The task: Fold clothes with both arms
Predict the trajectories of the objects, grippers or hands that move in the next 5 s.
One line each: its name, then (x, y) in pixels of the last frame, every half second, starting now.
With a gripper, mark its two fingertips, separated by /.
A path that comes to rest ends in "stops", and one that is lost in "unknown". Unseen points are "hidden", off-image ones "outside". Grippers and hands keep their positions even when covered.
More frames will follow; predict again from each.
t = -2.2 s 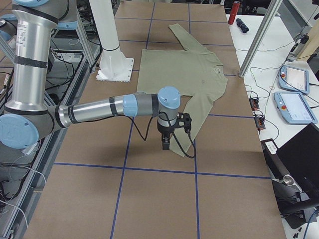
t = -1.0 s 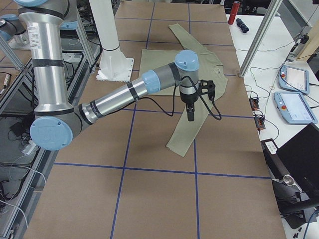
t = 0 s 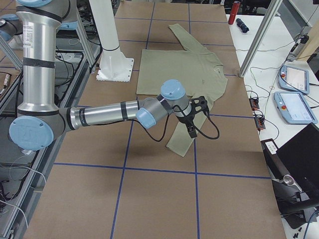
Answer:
robot's right gripper: (190, 121)/(195, 136) (182, 138)/(183, 154) (181, 143)/(181, 158) (189, 143)/(189, 154) (184, 145)/(184, 155) (183, 146)/(183, 156) (182, 148)/(182, 157) (182, 150)/(182, 159) (183, 151)/(183, 155) (185, 146)/(185, 147) (191, 121)/(191, 122)

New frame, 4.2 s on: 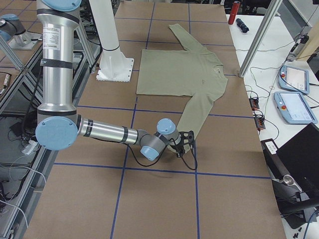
olive green long-sleeve shirt: (183, 79) (183, 77) (183, 75) (183, 73) (183, 72) stops
robot's left gripper: outside outside outside outside outside outside outside outside outside outside/(186, 2) (182, 9)/(178, 13)
robot's right gripper: (184, 151)/(184, 153) (187, 141)/(187, 142) (195, 109)/(195, 110) (206, 75)/(206, 75) (215, 51)/(215, 52) (210, 43)/(210, 44) (207, 40)/(206, 40) (207, 34)/(206, 37) (214, 32)/(211, 38) (221, 41)/(221, 49) (217, 68)/(221, 78)

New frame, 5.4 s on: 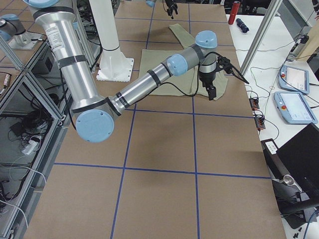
robot's left gripper: (177, 16)/(173, 20) (175, 21)/(170, 26) (173, 24)/(169, 28) (173, 25)/(169, 28) (171, 26)/(170, 27) (172, 26)/(171, 26) (183, 23)/(183, 23) (203, 21)/(203, 21) (213, 30)/(212, 30) (204, 55)/(203, 55) (198, 69)/(197, 69)
robot's right gripper: (205, 87)/(211, 99) (200, 91)/(206, 104) (200, 92)/(206, 105) (200, 92)/(206, 105) (200, 92)/(206, 105) (200, 92)/(206, 105) (200, 98)/(205, 111) (197, 106)/(202, 120) (195, 109)/(201, 123) stops

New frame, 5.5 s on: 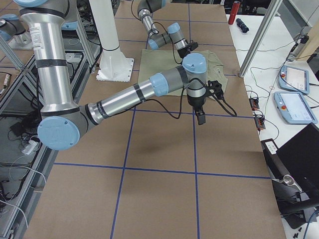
robot's left gripper: (195, 71)/(191, 74) (198, 60)/(192, 65) (201, 36)/(195, 41) (199, 22)/(192, 27) (195, 18)/(187, 21) stops
robot's right gripper: (195, 109)/(201, 124) (200, 99)/(204, 112) (204, 79)/(208, 89) (203, 68)/(206, 75) (199, 68)/(200, 73) (195, 72)/(196, 75) (194, 76)/(195, 78) stops

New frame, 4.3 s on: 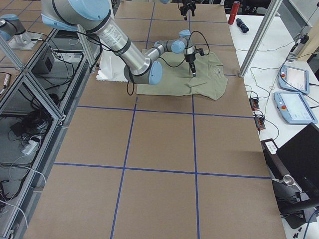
robot's left gripper: (194, 17)/(186, 21) (193, 17)/(186, 21) (193, 17)/(186, 21) (193, 18)/(186, 21) (193, 18)/(186, 21) (193, 18)/(186, 21) (192, 16)/(186, 20) (178, 22)/(176, 25) (161, 36)/(160, 38) (149, 44)/(149, 47) (149, 45)/(148, 48)
robot's right gripper: (194, 75)/(195, 77) (194, 77)/(195, 78) (195, 77)/(195, 77) (200, 78)/(200, 78) (205, 87)/(205, 87) (206, 88)/(206, 89) (202, 78)/(204, 84) (180, 68)/(179, 77) (159, 63)/(155, 73) (152, 63)/(148, 73) (151, 75)/(147, 85)

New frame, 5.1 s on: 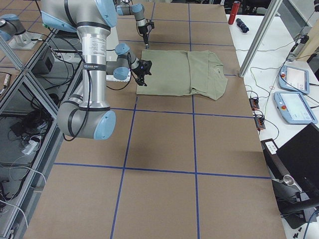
robot's left gripper: (148, 45)/(148, 48) (148, 49)/(148, 51) (147, 50)/(147, 52) (146, 50)/(145, 53) (145, 52)/(145, 53) (145, 51)/(145, 51) (145, 44)/(145, 45) (147, 41)/(147, 41) stops
robot's right gripper: (151, 76)/(146, 86) (150, 76)/(146, 86) (150, 75)/(146, 85) (150, 75)/(146, 85) (151, 75)/(146, 85) (150, 75)/(146, 85) (150, 80)/(146, 90) (149, 83)/(145, 92) (148, 83)/(143, 91) (145, 85)/(140, 92) (142, 88)/(138, 94)

